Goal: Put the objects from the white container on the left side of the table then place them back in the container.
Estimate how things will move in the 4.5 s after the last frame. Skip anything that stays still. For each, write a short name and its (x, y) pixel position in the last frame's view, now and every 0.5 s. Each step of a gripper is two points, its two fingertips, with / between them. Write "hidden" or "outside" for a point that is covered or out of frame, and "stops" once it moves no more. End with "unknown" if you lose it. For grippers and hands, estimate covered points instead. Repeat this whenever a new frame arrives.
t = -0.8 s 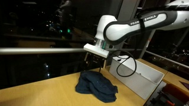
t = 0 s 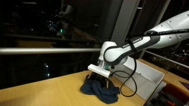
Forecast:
dark blue cloth: (100, 89) (107, 79) (115, 69) (125, 58) (144, 49) (146, 54) (141, 62) (137, 69) (135, 72) (135, 72)
gripper: (101, 92)/(93, 87) (100, 86)/(97, 85) (112, 69)/(110, 68) (130, 53)/(128, 52) (153, 42)/(150, 41) (154, 46)/(151, 45) (150, 54)/(143, 51) (153, 60)/(142, 54) stops

